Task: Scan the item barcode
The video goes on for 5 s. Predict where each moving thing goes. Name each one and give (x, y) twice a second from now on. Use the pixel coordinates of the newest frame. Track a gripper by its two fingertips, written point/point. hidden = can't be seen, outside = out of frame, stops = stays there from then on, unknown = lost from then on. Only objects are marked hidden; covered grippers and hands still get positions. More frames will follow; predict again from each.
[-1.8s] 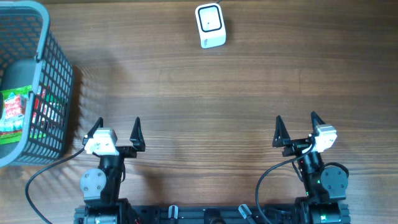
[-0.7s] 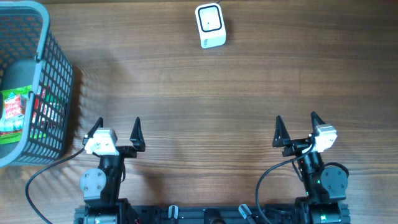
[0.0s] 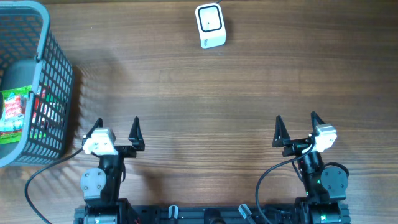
small jar with green lid: (50, 110) hidden hidden (50, 110) (50, 110) (52, 111) (53, 113) (52, 113) (35, 96) (19, 55) (62, 34)
robot's left gripper: (102, 119)/(135, 118) (106, 133)/(139, 132) (31, 75)/(81, 66) outside/(4, 62) outside/(14, 80) (36, 94)/(60, 89) (47, 111)/(67, 106) (49, 117)/(67, 110) (47, 113)/(63, 106) outside (69, 47)/(96, 44)

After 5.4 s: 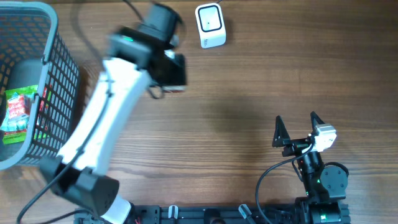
small jar with green lid: (173, 72) (205, 108) (211, 115) (214, 116) stops
robot's left gripper: (167, 79)/(185, 79) (196, 113)/(216, 115) (201, 111)/(219, 112) (203, 114)/(228, 117) (89, 26)/(132, 20) outside outside/(20, 93) outside/(26, 92) outside/(29, 93) (15, 116)/(43, 106) (25, 113)/(26, 112)

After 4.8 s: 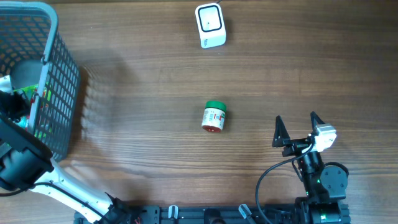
small jar with green lid: (214, 116) (214, 116) (216, 118) (220, 121) (225, 124) (225, 123) (224, 120) stops
green snack bag: (26, 114) (28, 114) (29, 114) (29, 114) (29, 114) (29, 114) (29, 114) (27, 112) (16, 102) (6, 92) (37, 93)
light teal pouch: (17, 118) hidden (30, 82) (103, 98) (176, 114) (191, 116) stops
red stick sachet: (39, 108) hidden (37, 88) (113, 103) (190, 118) (205, 121) stops
robot's left gripper: (23, 115)/(30, 112) outside (54, 51)/(57, 50) (181, 109)/(184, 109) (184, 117)/(204, 116) (177, 112)/(205, 111) (55, 21)/(98, 9) outside/(1, 82) (23, 125)/(51, 109) (30, 112)/(30, 112) outside

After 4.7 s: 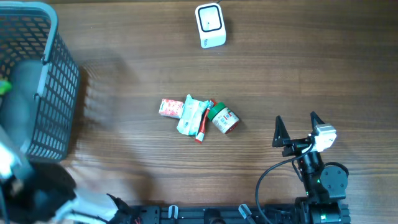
green snack bag: (2, 88) (60, 96) (119, 104) (142, 107) stops
robot's left gripper: outside (63, 68)/(63, 68) (139, 107)/(139, 107) (136, 98)/(165, 89) (102, 55)/(138, 47) stops
robot's right gripper: (279, 117)/(310, 113) (279, 117)/(310, 113) (279, 117)/(310, 113) (279, 117)/(310, 113) (279, 117)/(310, 113) (279, 117)/(310, 113) (279, 117)/(310, 113) (279, 117)/(309, 114) (290, 104)/(325, 104) (244, 97)/(265, 96) (220, 115)/(241, 107)

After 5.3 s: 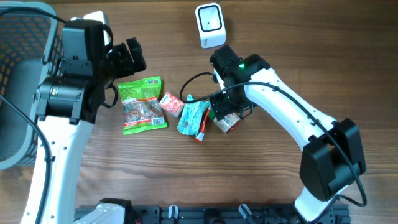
small jar with green lid: (225, 118) (225, 118) (226, 118) (229, 119) (230, 119) (230, 119) (230, 119) (230, 120) (233, 119) (241, 104) (242, 106)
robot's right gripper: (219, 115)/(242, 106) (217, 113)/(240, 104) (217, 122)/(239, 113) (220, 123)/(240, 121) (216, 103)/(246, 100) (213, 101)/(243, 97) (213, 108)/(239, 104) (218, 113)/(239, 109) (222, 117)/(240, 113) (235, 83)/(257, 82) (237, 96)/(256, 96)

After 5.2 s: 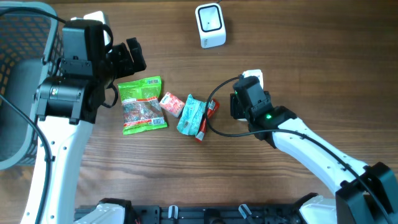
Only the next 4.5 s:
robot's right gripper: (235, 98)/(255, 96) (235, 102)/(254, 99) (234, 102)/(254, 99) (231, 89)/(251, 87) (228, 95)/(253, 91) (227, 88)/(259, 83) (224, 102)/(254, 97) (226, 107)/(254, 102) (227, 110)/(252, 105) (232, 111)/(250, 107)

